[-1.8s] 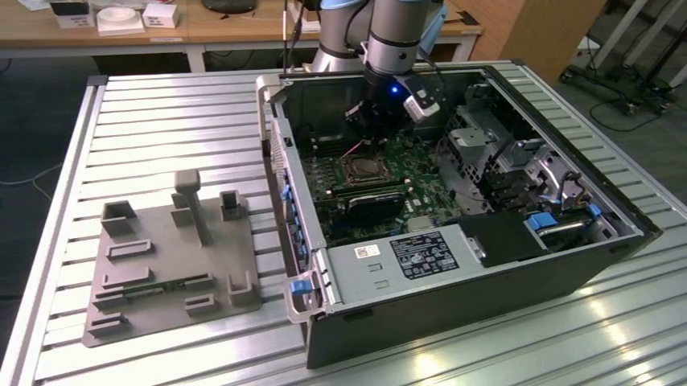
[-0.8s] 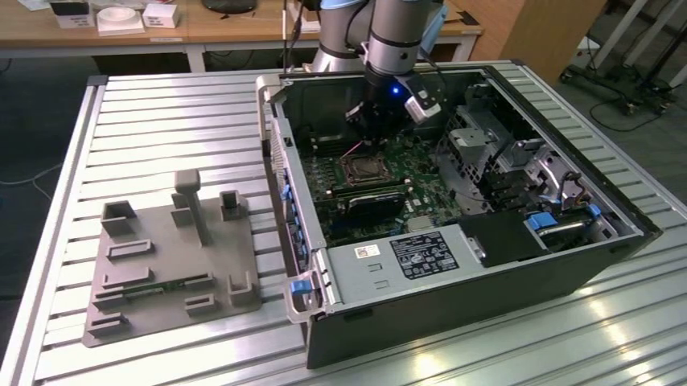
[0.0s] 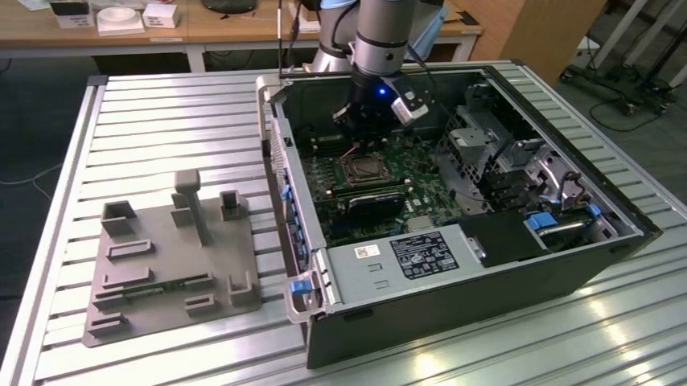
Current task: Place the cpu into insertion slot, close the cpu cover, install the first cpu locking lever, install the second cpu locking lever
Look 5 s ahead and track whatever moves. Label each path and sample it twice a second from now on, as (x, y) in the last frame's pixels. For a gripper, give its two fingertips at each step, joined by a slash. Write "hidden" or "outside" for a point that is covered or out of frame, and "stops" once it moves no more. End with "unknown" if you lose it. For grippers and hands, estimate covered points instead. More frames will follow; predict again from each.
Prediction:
gripper: (361, 157)/(361, 157) (355, 158)/(355, 158) (352, 157)/(352, 157) (352, 153)/(352, 153) (352, 149)/(352, 149) (350, 145)/(350, 145) (351, 146)/(351, 146) (354, 146)/(354, 146) stops

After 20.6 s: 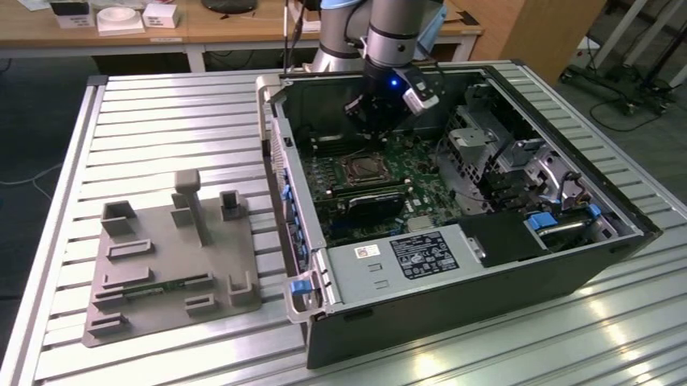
gripper: (370, 149)/(370, 149) (370, 148)/(370, 148) (368, 147)/(368, 147) (365, 145)/(365, 145) (363, 144)/(363, 144) (360, 143)/(360, 143) (357, 143)/(357, 143) (354, 140)/(354, 141) (354, 142)/(354, 142) stops

